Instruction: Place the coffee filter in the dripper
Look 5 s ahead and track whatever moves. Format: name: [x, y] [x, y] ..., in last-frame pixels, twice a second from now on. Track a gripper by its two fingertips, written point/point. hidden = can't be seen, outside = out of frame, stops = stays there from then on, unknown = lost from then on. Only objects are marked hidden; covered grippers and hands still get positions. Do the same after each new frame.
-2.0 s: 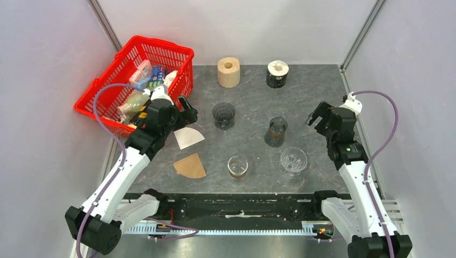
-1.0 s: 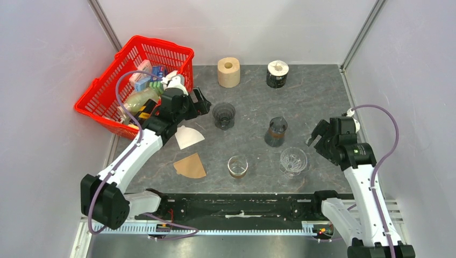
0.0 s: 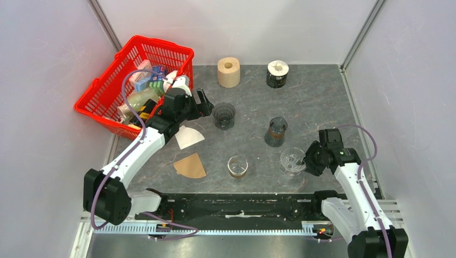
clear glass dripper: [293, 162] [291, 160] [288, 152] [275, 141] [245, 155] [240, 156] stops
robot's right gripper: [297, 163]/[305, 170] [299, 166]/[299, 166] [298, 157]/[298, 157] [284, 142]/[284, 142] [256, 152]/[256, 152] [248, 153]/[248, 153] [248, 153]/[248, 153] [248, 154]/[248, 154] [246, 155]/[249, 154] [243, 155]/[252, 154] [244, 141]/[263, 136]

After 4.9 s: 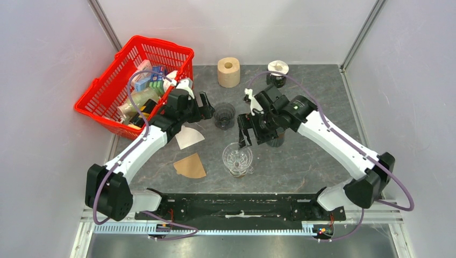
white paper coffee filter: [188, 138] [188, 138] [188, 138] [188, 138] [188, 138] [188, 138] [189, 138] [190, 138] [191, 138] [197, 121] [229, 102]
robot's left gripper: [196, 114]/[213, 110] [195, 115]/[212, 111] [190, 129]/[208, 124] [187, 131]/[204, 126] [186, 136]/[201, 131] [188, 137]/[202, 131] [189, 137]/[202, 132] [192, 136]/[200, 133] [197, 136]/[198, 135] [198, 116]/[198, 116] [227, 105]/[227, 105]
robot's right gripper: [239, 148]/[257, 143] [269, 118]/[290, 119] [282, 117]/[303, 122] [287, 119]/[308, 124] [287, 118]/[308, 123] [286, 119]/[307, 123] [287, 118]/[308, 123] [286, 118]/[308, 123] [286, 118]/[307, 123] [281, 120]/[302, 124] [268, 111]/[286, 115]

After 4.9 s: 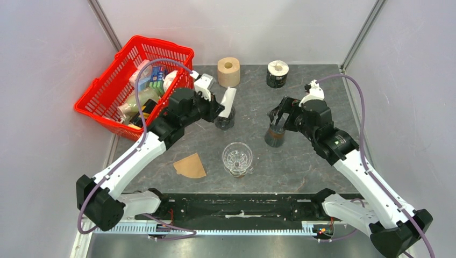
white paper coffee filter: [227, 103] [244, 101] [237, 85] [237, 83] [236, 81] [235, 79] [239, 84] [248, 100] [253, 113] [248, 111] [248, 113]
robot's left gripper: [223, 106]/[223, 106] [236, 107]/[236, 107] [231, 94]/[231, 94] [229, 89]/[229, 89] [234, 90]/[234, 90] [231, 88]/[231, 88] [227, 92]/[235, 95] [214, 93]/[228, 93] [215, 90]/[224, 95] [224, 97]/[230, 103] [225, 96]/[231, 101]
robot's right gripper: [269, 113]/[288, 117] [260, 114]/[275, 112] [251, 100]/[256, 98] [244, 90]/[243, 90] [238, 84]/[236, 84] [237, 84]/[236, 84] [236, 86]/[236, 86] [252, 107]/[252, 107] [257, 110]/[257, 110] [251, 109]/[251, 109] [251, 112]/[251, 112]

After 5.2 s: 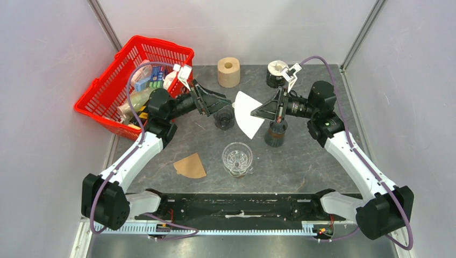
white paper coffee filter: [249, 114] [249, 112] [249, 113] [249, 113] [249, 114] [249, 115] [250, 117] [248, 121] [247, 123] [246, 122] [245, 117]
robot's left gripper: [226, 96]/[231, 101] [228, 97]/[233, 102] [227, 96]/[233, 101] [227, 97]/[233, 101] [228, 98]/[234, 102] [233, 101]/[236, 107] [236, 104]/[239, 110] [234, 103]/[238, 108] [237, 106]/[241, 111] [237, 108]/[242, 113] [241, 109]/[242, 112]

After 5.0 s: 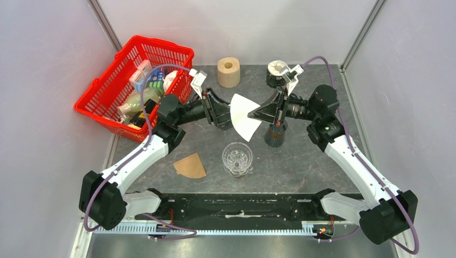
white paper coffee filter: [245, 117] [243, 106] [227, 97] [222, 94] [224, 94] [227, 96] [230, 99] [231, 99] [232, 99] [232, 100] [233, 104]
robot's left gripper: [241, 110]/[242, 112] [237, 104]/[237, 104] [220, 89]/[220, 89] [221, 95]/[221, 95] [224, 96]/[224, 96] [227, 98]/[227, 98] [228, 98]/[228, 98] [229, 99]/[229, 99] [229, 97]/[229, 97] [224, 103]/[224, 103] [222, 106]/[226, 106]
robot's right gripper: [249, 114]/[249, 114] [247, 114]/[253, 107] [239, 107]/[256, 100] [228, 109]/[244, 98] [225, 108]/[240, 97] [227, 103]/[244, 93] [233, 100]/[251, 91] [232, 98]/[245, 93] [235, 99]/[240, 97] [242, 94]/[244, 93] [242, 99]/[244, 99]

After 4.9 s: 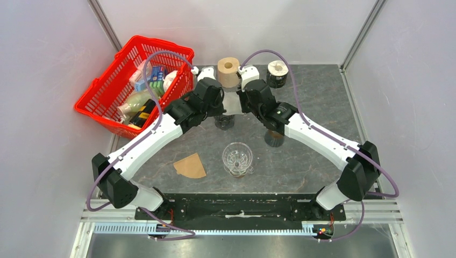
white paper coffee filter: [232, 103] [237, 106] [239, 117] [237, 142] [236, 153] [236, 155] stops
robot's left gripper: [222, 105]/[222, 105] [221, 103]/[237, 103] [195, 105]/[213, 105] [190, 106]/[210, 104] [189, 107]/[209, 104] [193, 108]/[213, 106] [218, 89]/[237, 92] [244, 107]/[247, 122] [242, 155]/[241, 159] [242, 160]/[242, 160] [241, 166]/[241, 166]
robot's right gripper: [242, 98]/[244, 97] [245, 106]/[247, 105] [249, 118]/[249, 118] [243, 145]/[243, 144] [241, 154]/[242, 153] [240, 156]/[244, 151] [244, 148]/[260, 135] [276, 121]/[298, 121] [275, 122]/[297, 122] stops

